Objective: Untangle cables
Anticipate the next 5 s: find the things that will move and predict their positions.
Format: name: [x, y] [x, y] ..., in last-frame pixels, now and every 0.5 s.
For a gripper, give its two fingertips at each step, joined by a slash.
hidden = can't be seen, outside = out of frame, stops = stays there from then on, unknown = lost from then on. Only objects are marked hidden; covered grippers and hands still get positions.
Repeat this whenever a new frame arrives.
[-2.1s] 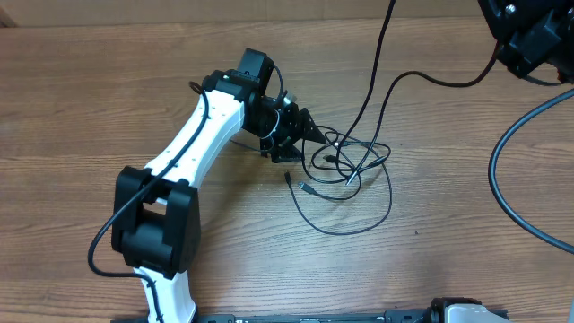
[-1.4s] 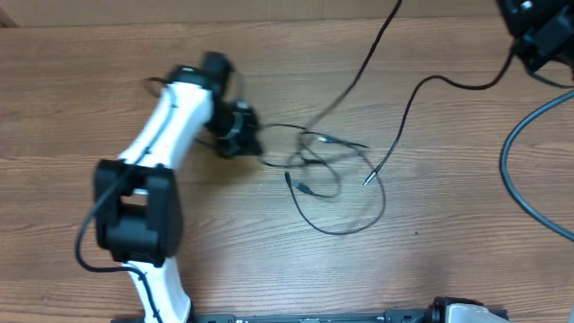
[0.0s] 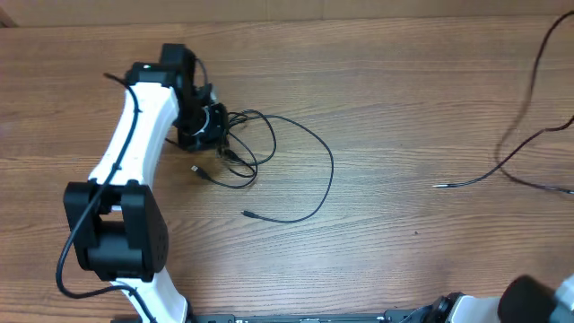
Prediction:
black cable with slim silver plugs: [529, 130] [529, 112] [525, 138] stops
long black cable: [282, 163] [283, 163] [286, 166] [292, 164] [299, 162] [298, 158] [298, 159] [299, 166] [300, 173] stops
coiled black USB cable: [231, 153] [231, 153] [237, 153] [254, 144] [274, 132] [277, 112] [275, 111] [281, 131] [289, 155] [294, 169] [294, 169]
robot's left gripper: [228, 144]/[228, 144] [234, 138]/[234, 138] [259, 143]/[259, 143] [259, 134]/[259, 134] [279, 107]/[279, 107] [274, 71]/[274, 71] [274, 70]/[274, 70] [277, 94]/[277, 94] [287, 111]/[310, 123] [225, 132]/[254, 132] [187, 138]/[218, 128]
robot's right gripper: outside outside outside [534, 63]/[572, 93] [449, 77]/[482, 96] [364, 121]/[398, 124] [328, 143]/[361, 138] [317, 153]/[350, 138] [346, 137]/[388, 131] [329, 142]/[368, 140] [283, 142]/[324, 153]

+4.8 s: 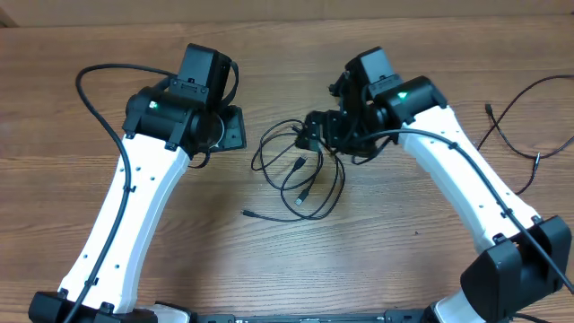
long black cable: [300, 178] [300, 178] [300, 178] [300, 178] [309, 154] [352, 130] [395, 88] [392, 90] [381, 94] [430, 102] [450, 110]
coiled black USB cable: [294, 169] [294, 169] [294, 169] [295, 168] [308, 174] [326, 170] [363, 139] [358, 149] [362, 157] stops
robot's left gripper: [206, 138]/[236, 133] [161, 142]/[197, 125] [160, 143]/[197, 126] [160, 146]/[196, 129] [160, 146]/[196, 129] [160, 145]/[196, 128] [169, 140]/[206, 122] [179, 138]/[215, 121] [180, 138]/[216, 122] [182, 144]/[217, 128] [182, 144]/[217, 128]
robot's right gripper: [299, 143]/[338, 148] [270, 145]/[308, 161] [269, 148]/[291, 160] [274, 149]/[274, 149] [312, 64]/[312, 64] outside outside outside outside outside outside

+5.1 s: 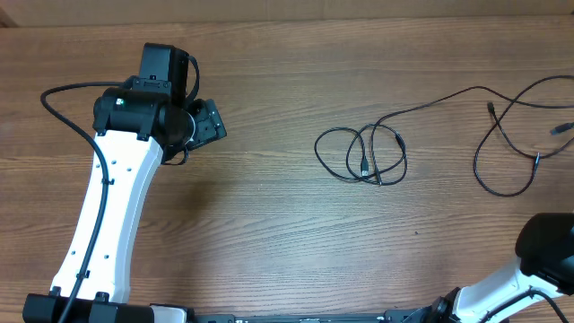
long black cable: [453, 112] [452, 134] [459, 149] [466, 155] [466, 155] [466, 154] [494, 149] [533, 146] [515, 157] [508, 161] [508, 161]
robot's right gripper: outside [548, 76]/outside [433, 97]/[470, 115] [374, 146]/[399, 151] [367, 139]/[386, 144] [376, 148]/[376, 148] [443, 96]/[443, 96] outside [543, 111]/[567, 146] [421, 107]/[457, 118] [379, 129]/[409, 129]

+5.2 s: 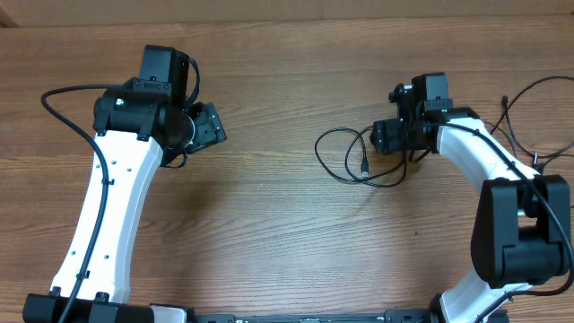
coiled black USB cable: [362, 157] [362, 157] [362, 157] [362, 153] [360, 144] [359, 135] [393, 113] [436, 87] [481, 80] [529, 144] [513, 151]
robot's right gripper: [374, 139]/[406, 134] [373, 139]/[404, 126] [374, 140]/[401, 127] [376, 143]/[398, 133] [386, 141]/[387, 140] [388, 120]/[388, 120] [374, 110]/[374, 110] [407, 33]/[407, 33] [572, 26]/[572, 26] [567, 74]/[567, 74] [568, 93]/[568, 93]

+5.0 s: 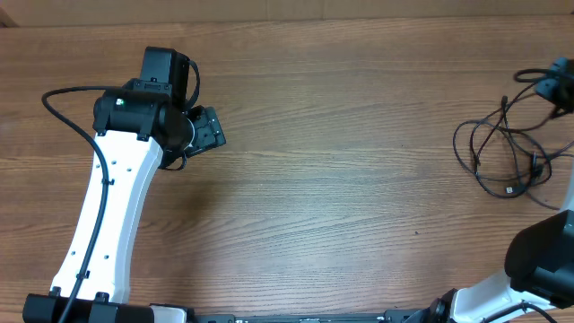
coiled black USB cable: [513, 151] [521, 172] stops
robot's left gripper: [180, 152]/[216, 137] [180, 152]/[216, 137] [181, 141]/[223, 130] [176, 186]/[226, 180] [171, 227]/[220, 218] [146, 216]/[197, 205] [145, 227]/[197, 216] stops
robot's right gripper: [568, 93]/[568, 93] outside [449, 96]/[481, 112] [374, 140]/[418, 142] [386, 158]/[432, 162] [411, 157]/[462, 158] [407, 154]/[457, 156] [409, 149]/[460, 152] [425, 160]/[477, 155] [431, 172]/[481, 167] [433, 171]/[482, 173]

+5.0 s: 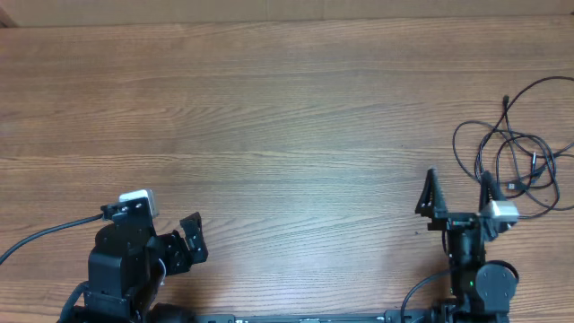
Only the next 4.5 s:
robot's left gripper: [145, 228]/[197, 216] [145, 228]/[197, 216] [145, 228]/[197, 216] [145, 228]/[197, 216] [137, 218]/[189, 206] [136, 190]/[188, 185] [141, 175]/[197, 177] [166, 187]/[214, 193] stops
robot's right gripper: [433, 171]/[482, 173] [419, 179]/[465, 179] stops

